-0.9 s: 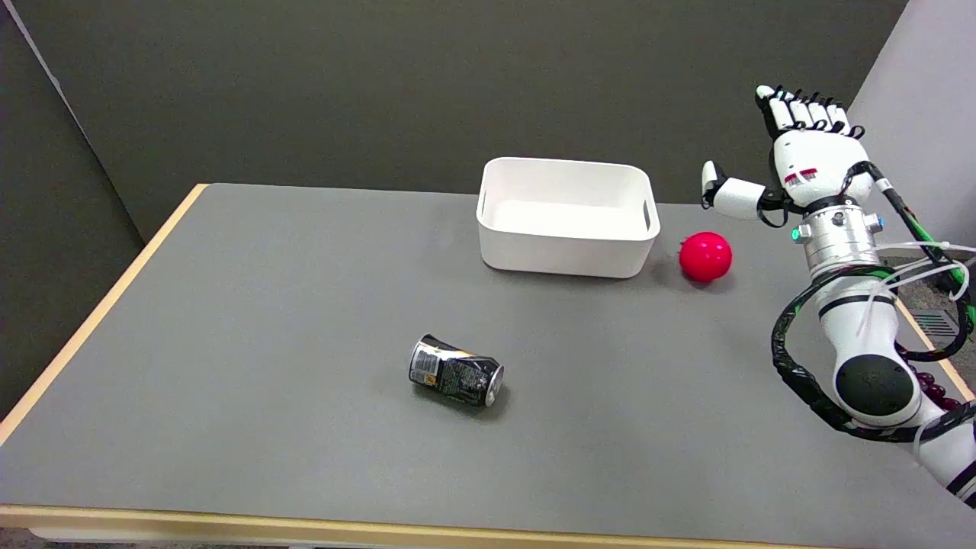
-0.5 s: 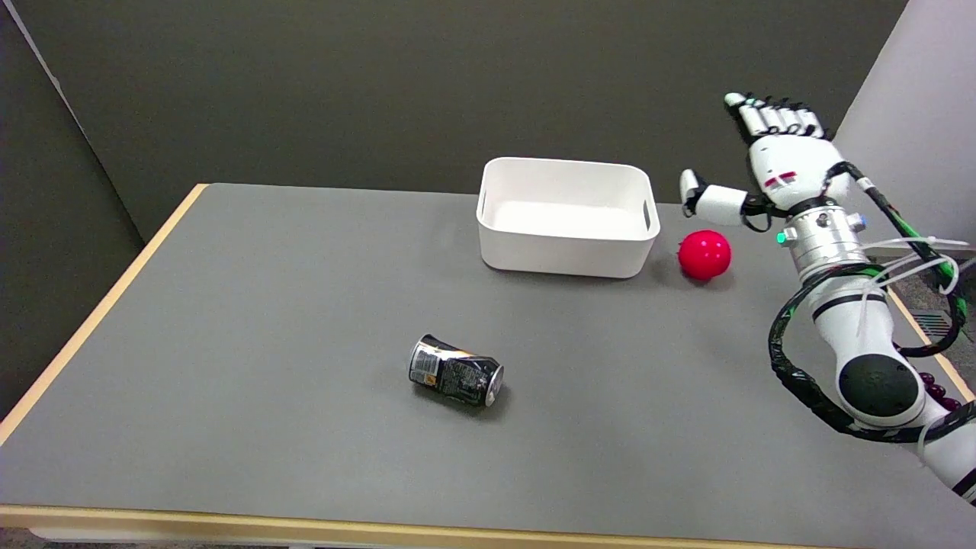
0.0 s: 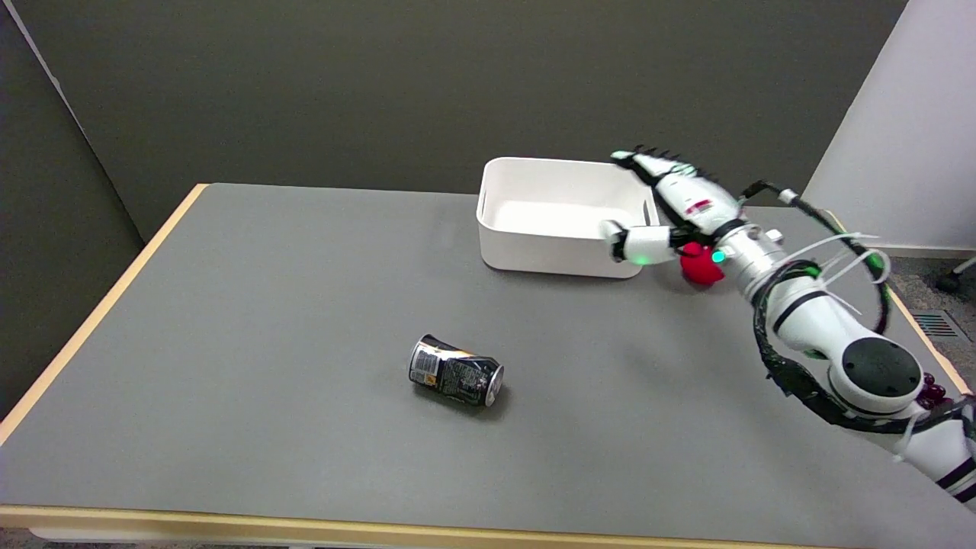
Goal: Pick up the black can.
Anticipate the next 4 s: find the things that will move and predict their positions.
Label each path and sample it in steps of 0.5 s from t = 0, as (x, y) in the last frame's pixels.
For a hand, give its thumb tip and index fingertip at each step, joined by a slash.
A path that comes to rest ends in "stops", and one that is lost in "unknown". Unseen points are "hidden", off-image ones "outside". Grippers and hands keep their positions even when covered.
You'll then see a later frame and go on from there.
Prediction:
white five-fingered robot hand: (605, 227)/(615, 156) (514, 224)/(512, 153) (468, 276)/(466, 201) (447, 326)/(448, 249) (450, 363)/(467, 279) (447, 378)/(454, 294) (435, 396)/(446, 314) (443, 402)/(446, 328) (456, 401)/(450, 334)

